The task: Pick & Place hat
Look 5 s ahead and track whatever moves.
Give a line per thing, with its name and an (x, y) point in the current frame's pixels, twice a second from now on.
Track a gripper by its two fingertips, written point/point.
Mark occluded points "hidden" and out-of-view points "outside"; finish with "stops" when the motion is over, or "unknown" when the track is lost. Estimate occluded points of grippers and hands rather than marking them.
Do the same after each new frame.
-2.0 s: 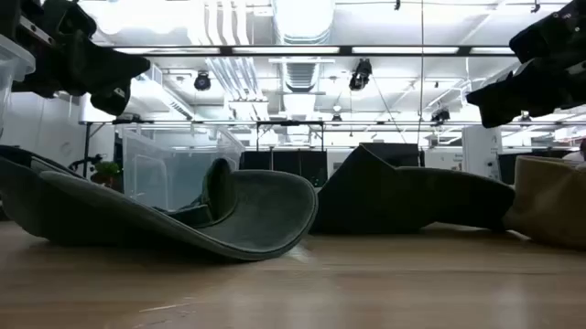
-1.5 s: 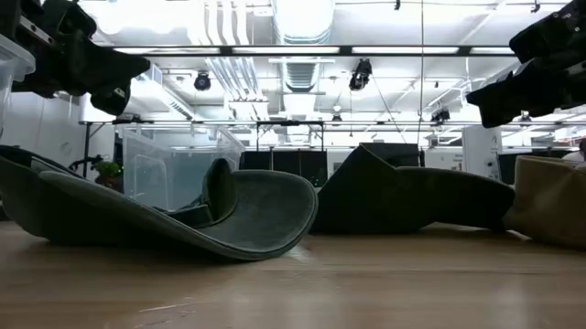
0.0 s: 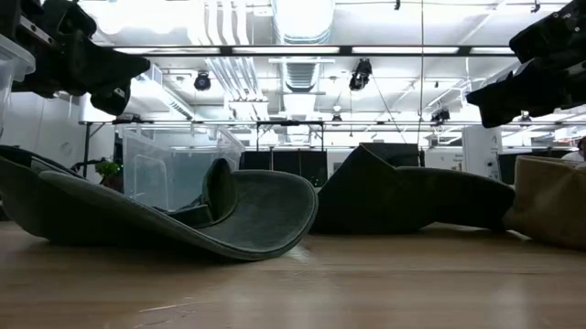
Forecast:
dark green visor hat: (403, 195) (403, 195) (403, 195) (403, 195) (403, 195) (403, 195) (402, 193) (403, 195) (383, 162) (362, 100) (348, 39)
robot's right gripper: (469, 99)/(469, 99) (465, 67)/(465, 67) (476, 50)/(475, 52) (450, 73)/(437, 98) (403, 115)/(399, 129) (398, 172)/(397, 167) (410, 185)/(406, 185) (417, 193)/(415, 195) (409, 162)/(409, 162) (394, 73)/(395, 73) (395, 25)/(395, 25)

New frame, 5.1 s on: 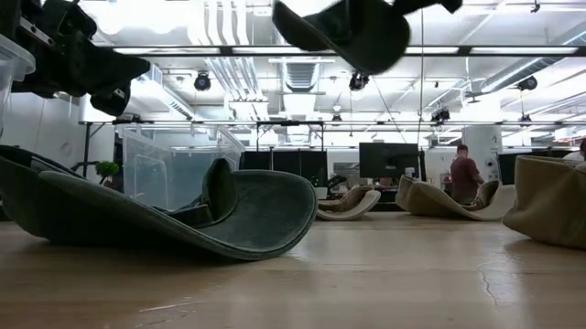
dark green visor hat: (346, 29) (289, 20) (256, 13) (248, 5) (225, 16) (224, 18) (222, 20) (221, 22) (218, 26) (216, 22) (206, 31)
robot's left gripper: (148, 73)/(148, 73) (150, 56)/(150, 56) (154, 39)/(154, 39) (168, 56)/(167, 50) (185, 51)/(186, 39) (190, 54)/(192, 43) (190, 46)/(192, 34) (190, 44)/(192, 34) (189, 47)/(189, 47) (188, 39)/(188, 39) (167, 40)/(168, 40)
robot's right gripper: (387, 17)/(387, 17) (335, 9)/(335, 9) (304, 0)/(304, 0) outside (272, 7)/(272, 7) (274, 5)/(274, 5) (272, 9)/(272, 10) (267, 12)/(267, 13) (266, 14)/(267, 14) (272, 39)/(285, 43) (292, 69)/(306, 70)

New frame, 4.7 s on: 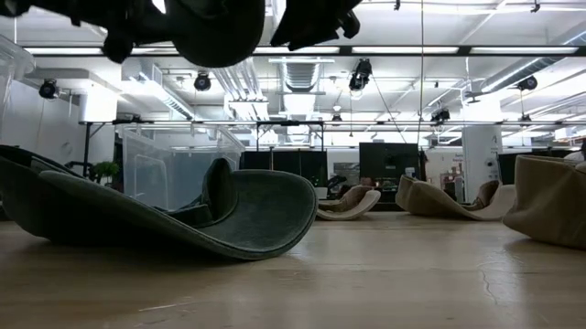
dark green visor hat: (215, 21) (200, 38) (194, 74) (194, 123) (196, 135) (196, 130) (198, 144) (203, 181) stops
clear plastic bin: (180, 170) (180, 170) (182, 170) (186, 169) (193, 169) (198, 169) stops
robot's left gripper: (185, 33)/(185, 33) (160, 45)/(161, 45) (166, 83)/(166, 83) (161, 125)/(162, 124) (164, 134)/(168, 132) (170, 111)/(175, 107) (161, 106)/(166, 102) (164, 107)/(169, 103) (188, 71)/(191, 65) (203, 30)/(204, 23) (209, 21)/(209, 13)
robot's right gripper: (275, 46)/(290, 50) (295, 66)/(309, 68) (295, 44)/(307, 51) (296, 40)/(308, 47) (297, 41)/(309, 48) (301, 48)/(312, 54) (304, 55)/(315, 60) (305, 60)/(316, 66) (314, 75)/(317, 91) (302, 165)/(312, 172) (286, 165)/(299, 175)

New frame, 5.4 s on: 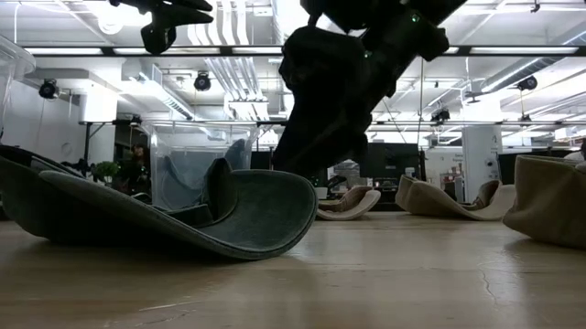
dark green visor hat: (157, 208) (164, 189) (172, 171) (179, 152) (291, 48) (312, 17) (309, 5) (306, 4) (304, 5) (301, 8) (276, 23)
robot's left gripper: (209, 21)/(209, 13) (209, 21)/(209, 13) (209, 22)/(209, 13) (209, 23)/(209, 15) (214, 22)/(214, 14) (228, 35)/(229, 28) (249, 23)/(250, 15) (257, 19)/(258, 11) (265, 21)/(266, 13) (266, 24)/(267, 23) (242, 31)/(242, 31)
robot's right gripper: (275, 162)/(289, 178) (272, 159)/(285, 182) (270, 206)/(276, 214) (280, 130)/(280, 130) (347, 29)/(348, 29) outside outside outside outside outside (347, 24)/(354, 28)

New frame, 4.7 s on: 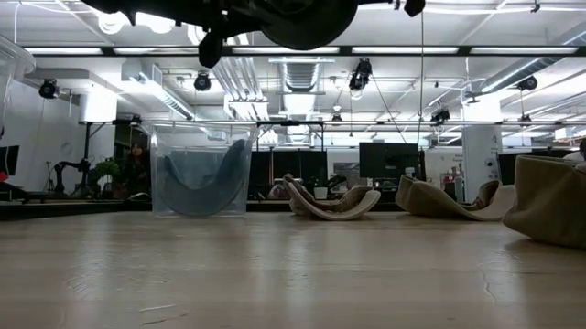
dark green visor hat: (203, 181) (203, 181) (203, 181) (205, 182) (206, 183) (210, 183) (215, 183) stops
dark green visor hat: (300, 9) (259, 32) (222, 79) (214, 116) (206, 154) (211, 149) (216, 145) (219, 144) (218, 154) (217, 164) (217, 164)
clear plastic bin: (201, 169) (201, 169) (201, 169) (203, 169) (205, 169) (210, 169) (214, 169) stops
robot's left gripper: (261, 28)/(261, 28) (222, 45)/(222, 45) (185, 83)/(185, 83) (176, 109)/(176, 108) (168, 127)/(169, 127) (173, 129)/(180, 124) (177, 114)/(188, 105) (171, 106)/(182, 97) (170, 100)/(180, 91) (187, 71)/(194, 58) (221, 32)/(224, 14)
robot's right gripper: (341, 4)/(342, 4) (353, 37)/(364, 42) (358, 37)/(369, 43) (361, 29)/(370, 36) (361, 30)/(370, 36) (361, 31)/(370, 37) (362, 35)/(371, 40) (363, 36)/(372, 42) (363, 39)/(371, 44) (371, 46)/(375, 55) (451, 70)/(452, 87)

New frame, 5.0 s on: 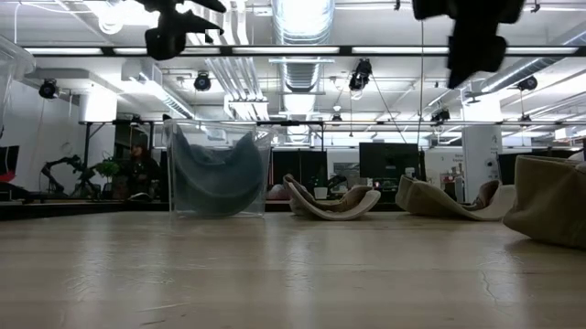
tan visor hat: (568, 203) (568, 203) (568, 203) (568, 203) (568, 203) (568, 203) (563, 202) (553, 200) (542, 198) (514, 165) (459, 83)
robot's left gripper: (221, 32)/(224, 14) (245, 46)/(250, 29) (252, 43)/(256, 25) (253, 41)/(257, 23) (255, 38)/(258, 20) (255, 38)/(258, 20) (255, 37)/(258, 19) (255, 36)/(259, 18) (255, 36)/(259, 18) (257, 30)/(260, 11) (263, 2)/outside
robot's right gripper: (451, 70)/(452, 87) (584, 65)/outside outside outside outside outside outside outside outside outside (510, 65)/(511, 65)

